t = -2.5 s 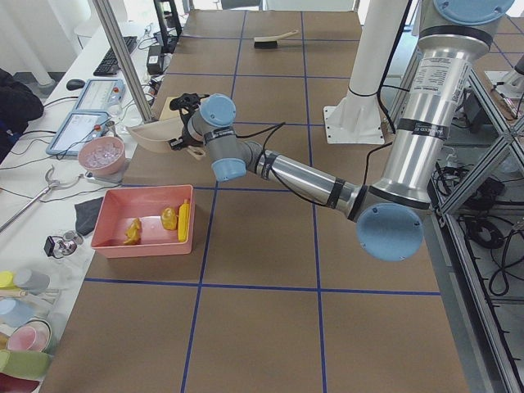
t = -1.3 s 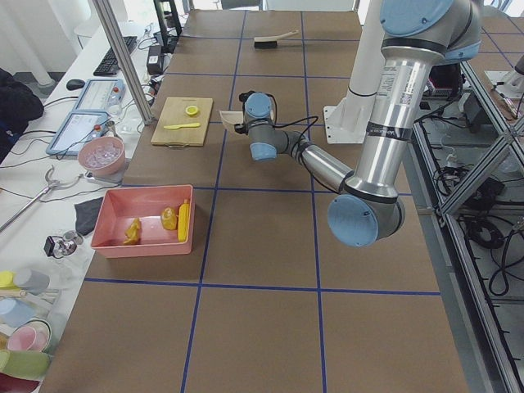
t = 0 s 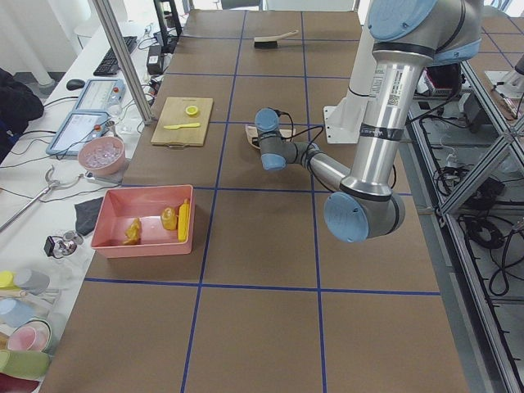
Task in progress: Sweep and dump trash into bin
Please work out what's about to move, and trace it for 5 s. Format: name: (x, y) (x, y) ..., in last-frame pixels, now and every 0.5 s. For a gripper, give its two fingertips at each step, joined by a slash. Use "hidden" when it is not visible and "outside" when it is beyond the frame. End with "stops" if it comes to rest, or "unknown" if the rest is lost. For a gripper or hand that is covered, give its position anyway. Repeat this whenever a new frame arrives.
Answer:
robot's left gripper: (266, 146)/(273, 147) (266, 146)/(273, 146) (265, 144)/(272, 145) (263, 144)/(270, 144) (262, 145)/(269, 145) (260, 145)/(267, 145) (252, 143)/(271, 143) (242, 136)/(263, 137) (213, 144)/(235, 143) (190, 155)/(213, 150) (193, 168)/(212, 157)

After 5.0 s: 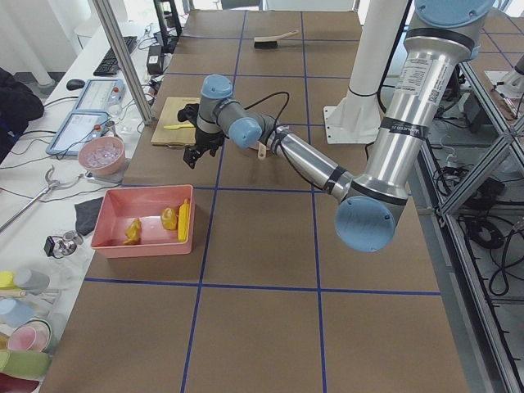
robot's left gripper: (192, 167)/(212, 156) (203, 194)/(219, 176) (223, 230)/(234, 206) (249, 269)/(254, 241) (261, 297)/(264, 265) (259, 300)/(261, 268) stops

